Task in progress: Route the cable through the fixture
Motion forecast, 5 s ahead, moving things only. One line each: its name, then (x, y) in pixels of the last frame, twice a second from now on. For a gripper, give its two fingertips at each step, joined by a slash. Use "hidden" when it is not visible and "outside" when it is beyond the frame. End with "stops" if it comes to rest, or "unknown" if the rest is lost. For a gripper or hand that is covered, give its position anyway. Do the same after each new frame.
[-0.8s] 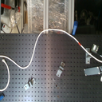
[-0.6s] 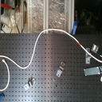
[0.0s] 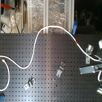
white cable with red marks: (40, 48) (39, 46) (38, 45) (38, 45) (38, 45) (38, 44) stops
robot's right gripper: (100, 30)/(100, 29) (89, 32)/(89, 31) (84, 32)/(84, 31) (84, 31)/(84, 30) (85, 29)/(85, 29) (85, 30)/(85, 29) (83, 31)/(83, 30) (83, 31)/(83, 29) (84, 30)/(83, 29) stops

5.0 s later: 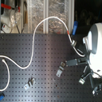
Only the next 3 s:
white cable with red marks: (37, 44) (36, 43) (36, 44) (37, 44) (37, 44) (37, 45) (35, 44)
robot's right gripper: (84, 30)/(83, 29) (81, 30)/(81, 29) (80, 32)/(80, 31) (82, 31)/(82, 30) (83, 31)/(83, 30) (83, 33)/(83, 32) (77, 34)/(77, 33)

